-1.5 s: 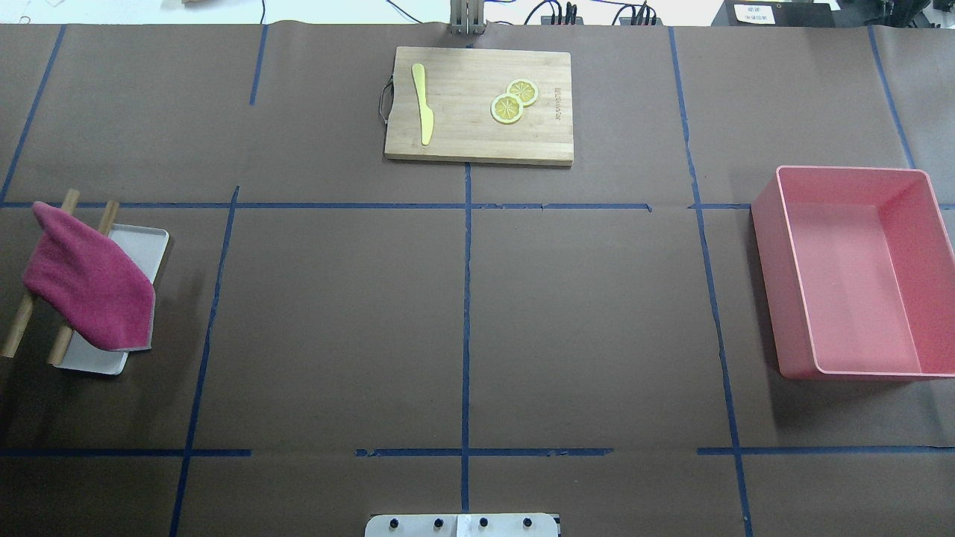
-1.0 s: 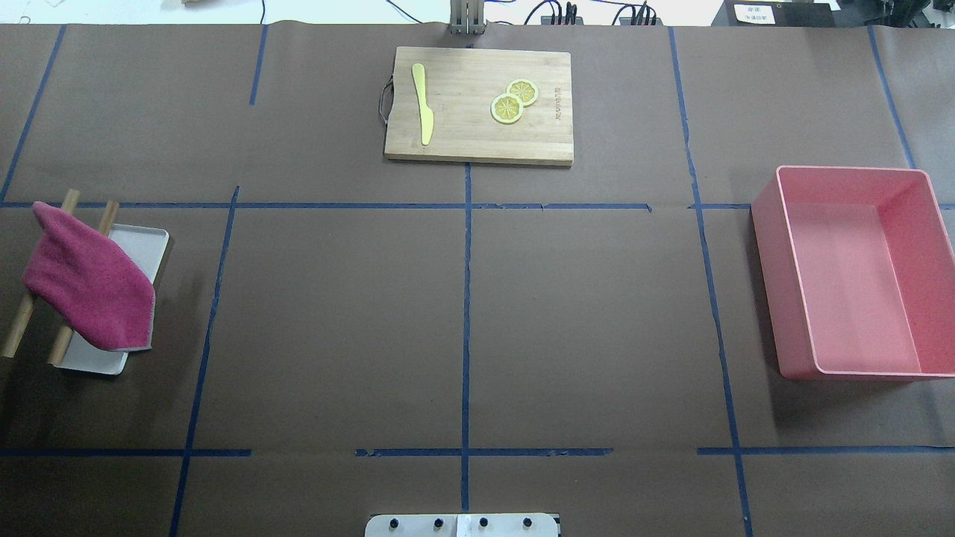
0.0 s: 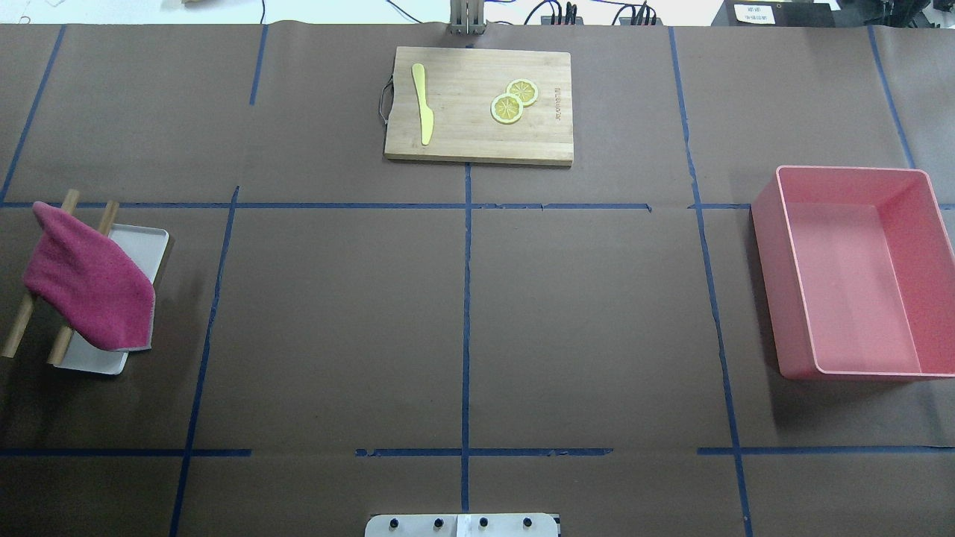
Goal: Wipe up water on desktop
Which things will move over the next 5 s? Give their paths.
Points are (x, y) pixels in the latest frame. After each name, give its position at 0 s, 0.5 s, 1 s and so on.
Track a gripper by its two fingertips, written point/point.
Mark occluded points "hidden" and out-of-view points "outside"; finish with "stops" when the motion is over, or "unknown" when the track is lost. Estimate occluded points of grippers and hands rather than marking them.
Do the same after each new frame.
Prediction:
pink cloth: (90, 282) (90, 282) (90, 282) (90, 282) (90, 279) (90, 275) (100, 269) (195, 244) (289, 219) (361, 197) (407, 193)
robot's left gripper: outside outside outside/(49, 239) (23, 245)/(76, 253) (43, 250)/(70, 254) (55, 251)/(58, 251) (58, 233)/(61, 233) (135, 192)/(137, 191) (263, 192)/(265, 190) (337, 174)/(338, 171) (386, 172)/(386, 168)
robot's right gripper: outside outside outside outside outside outside outside outside (874, 218)/(910, 184) (763, 211)/(793, 170) (583, 248)/(620, 201)

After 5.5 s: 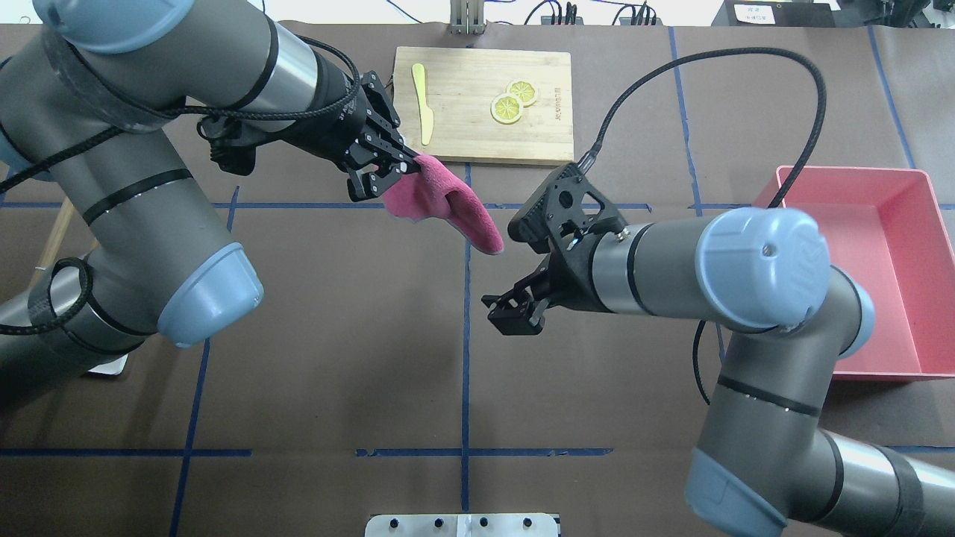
pink cloth: (443, 198) (456, 227) (470, 256) (475, 264) (491, 264) (514, 265) (540, 266) (596, 271) (606, 268) (609, 267) (622, 282)
robot's left gripper: (417, 179)/(417, 176) (451, 231)/(451, 227) (458, 246)/(458, 242) (459, 247)/(459, 243) (445, 270)/(455, 226) (369, 286)/(408, 216) (278, 276)/(336, 234) (144, 272)/(216, 270) outside/(60, 270) outside outside
robot's right gripper: (489, 301)/(530, 248) (474, 311)/(516, 257) (474, 307)/(511, 262) (487, 286)/(490, 283) (489, 285)/(490, 284) (509, 283)/(510, 281) (563, 288)/(564, 287) (604, 291)/(606, 290) (615, 285)/(617, 284) (618, 283)/(619, 283) (632, 301)/(634, 300)

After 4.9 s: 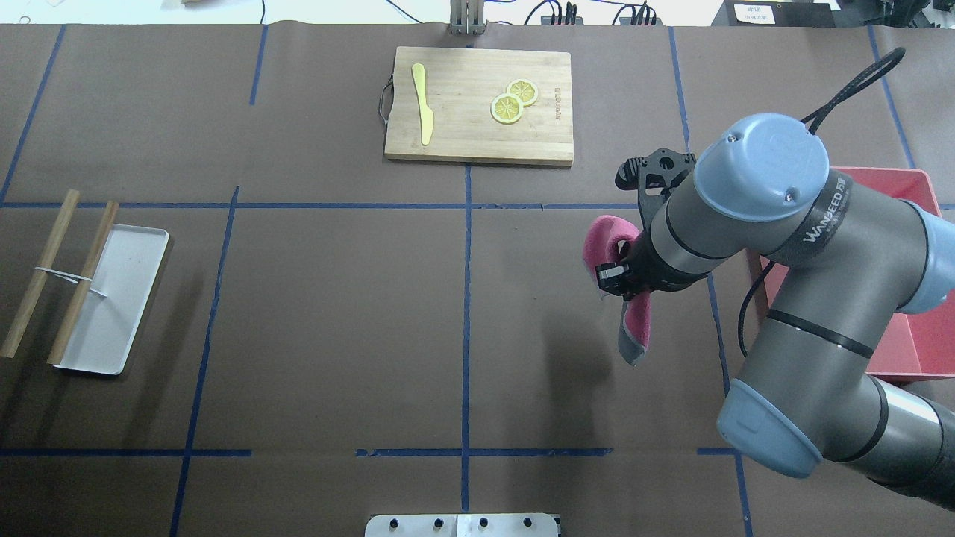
pink cloth: (619, 277) (633, 301) (595, 315) (551, 326) (501, 341) (489, 345) (592, 331) (648, 326) (588, 315) (540, 307) (560, 292)
robot's right gripper: (627, 294)/(629, 294) (636, 322)/(638, 322) (624, 330)/(626, 330) (581, 339)/(582, 339) (493, 336)/(495, 336) (487, 333)/(488, 333) (586, 332)/(588, 332) (662, 327)/(664, 327) (591, 319)/(592, 319) (528, 308)/(530, 309) (558, 292)/(560, 292)

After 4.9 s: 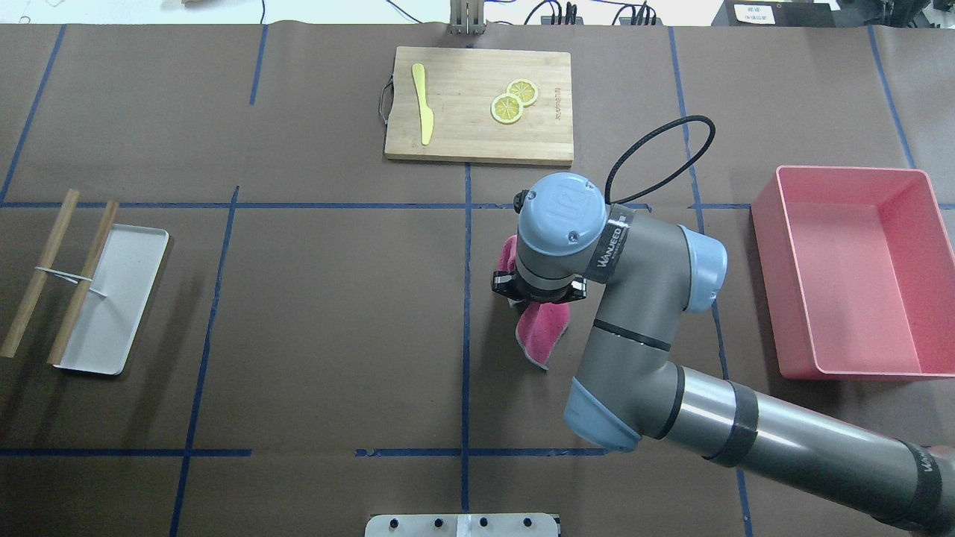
pink cloth: (536, 300) (668, 257) (817, 225) (914, 225) (902, 243) (871, 280) (861, 292) stops
robot's right gripper: (547, 297)/(548, 297) (648, 267)/(650, 267) (839, 237)/(841, 237) outside outside outside outside outside stops

